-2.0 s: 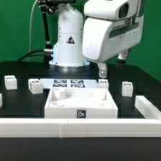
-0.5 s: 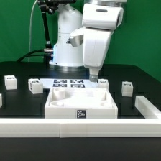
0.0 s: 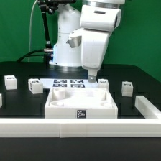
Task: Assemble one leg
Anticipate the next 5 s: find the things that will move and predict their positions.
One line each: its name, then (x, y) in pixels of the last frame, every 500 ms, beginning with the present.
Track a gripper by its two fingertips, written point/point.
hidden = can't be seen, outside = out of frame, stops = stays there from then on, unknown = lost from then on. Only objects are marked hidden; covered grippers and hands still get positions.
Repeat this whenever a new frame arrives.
white square tabletop: (81, 104) (81, 104) (81, 104) (81, 104) (81, 104) (83, 104) (90, 106) (115, 111) stops
gripper: (93, 81)/(95, 72) (93, 85)/(88, 76) (92, 87)/(87, 79) (82, 98)/(79, 90) (82, 97)/(81, 94) (81, 96)/(81, 95) (87, 96)/(87, 96) (107, 102)/(107, 101) (108, 103)/(106, 100) (109, 106)/(104, 98) (111, 98)/(106, 90)

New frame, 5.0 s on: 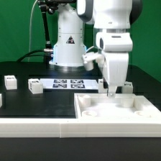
gripper: (111, 98)/(106, 90) (114, 85)/(112, 79) (108, 85)/(116, 81) (110, 86)/(129, 82) (115, 84)/(138, 82) (118, 84)/(141, 83) (117, 83)/(140, 82) (116, 82)/(138, 81) (116, 86)/(138, 86) (117, 89)/(139, 89) (120, 89)/(133, 89)

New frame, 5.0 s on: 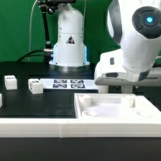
white table leg with tags: (127, 89) (127, 89) (128, 71) (129, 73) (125, 71) (126, 74) (125, 71) (125, 76) (132, 77) (135, 80) (140, 87)
gripper: (120, 89)/(133, 89) (122, 89)/(131, 89) (122, 76)/(132, 75) (124, 74)/(134, 73) (119, 70)/(130, 69) (120, 72)/(131, 70) (120, 65)/(131, 64) (119, 71)/(130, 70) (127, 70)/(140, 69) (127, 75)/(140, 74) (135, 83)/(147, 82)

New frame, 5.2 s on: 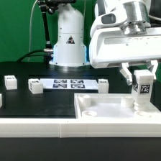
white table leg with tags: (142, 90) (142, 90) (143, 92) (144, 94) (144, 97) (144, 98) stops
gripper: (135, 83)/(148, 82) (135, 84)/(148, 83) (134, 85)/(147, 84) (138, 86)/(151, 85) (137, 93)/(150, 91) (137, 93)/(150, 92) (129, 95)/(157, 92) (128, 87)/(157, 84) (127, 93)/(157, 89) (128, 92)/(157, 86) (135, 91)/(149, 88)

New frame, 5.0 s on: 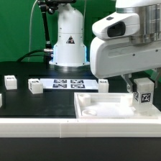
gripper: (135, 91)/(149, 88) (134, 90)/(148, 89) (141, 89)/(153, 90) (139, 89)/(155, 91) (130, 90)/outside (126, 92)/(155, 87) (129, 91)/(150, 86) (134, 90)/(146, 87) (134, 90)/(149, 89) (137, 89)/(148, 91) (130, 88)/(155, 91)

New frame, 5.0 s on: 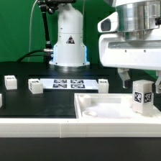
gripper: (130, 88)/(155, 91) (127, 90)/(159, 89) (130, 92)/(159, 89) (137, 91)/(151, 90) (137, 91)/(151, 91) (139, 90)/(150, 92) (135, 90)/(154, 93) (128, 91)/(160, 92) (131, 92)/(160, 90) (137, 93)/(154, 91) (137, 93)/(152, 93)

